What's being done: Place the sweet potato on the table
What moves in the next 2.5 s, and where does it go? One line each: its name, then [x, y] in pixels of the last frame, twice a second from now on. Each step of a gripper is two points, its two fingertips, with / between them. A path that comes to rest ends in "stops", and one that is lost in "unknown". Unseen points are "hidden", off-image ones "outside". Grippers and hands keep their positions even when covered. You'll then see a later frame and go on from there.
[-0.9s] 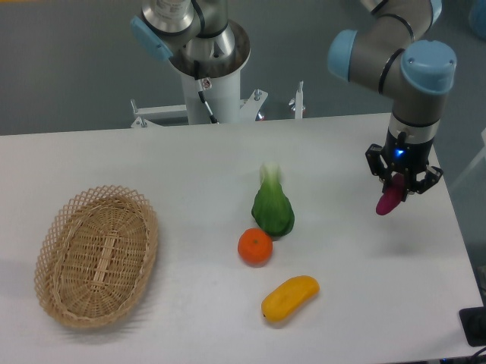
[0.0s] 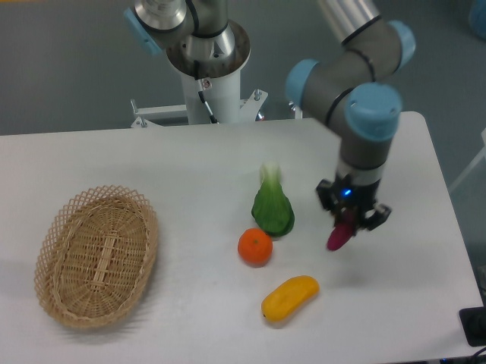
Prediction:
purple sweet potato: [344, 229] [286, 275] [225, 284] [215, 278] [209, 275] [209, 275]
gripper: [351, 228]/[345, 226] [292, 275]/[286, 272] [234, 286]/[225, 281] [224, 276]/[197, 256] [245, 272]/[209, 249] [337, 248]/[298, 227]

